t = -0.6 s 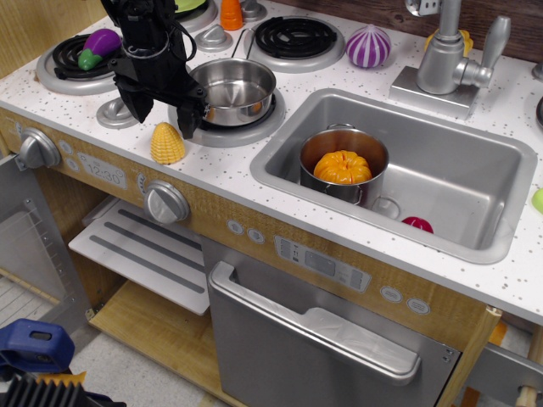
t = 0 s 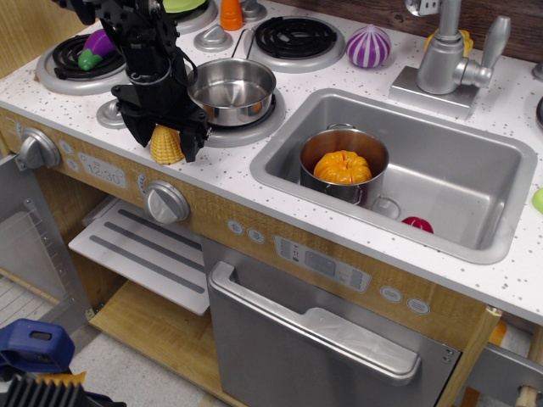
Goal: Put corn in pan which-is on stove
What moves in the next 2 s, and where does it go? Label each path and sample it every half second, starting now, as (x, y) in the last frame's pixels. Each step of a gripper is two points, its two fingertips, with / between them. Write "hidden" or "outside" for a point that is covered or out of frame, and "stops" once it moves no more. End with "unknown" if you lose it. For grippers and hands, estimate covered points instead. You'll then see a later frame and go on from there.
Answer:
yellow toy corn: (167, 144) (166, 146) (154, 111) (183, 95) (213, 79)
black robot gripper: (143, 146)/(190, 161) (149, 149)/(185, 160) (137, 114)/(172, 127) (168, 98)/(201, 111) (199, 82)/(230, 95)

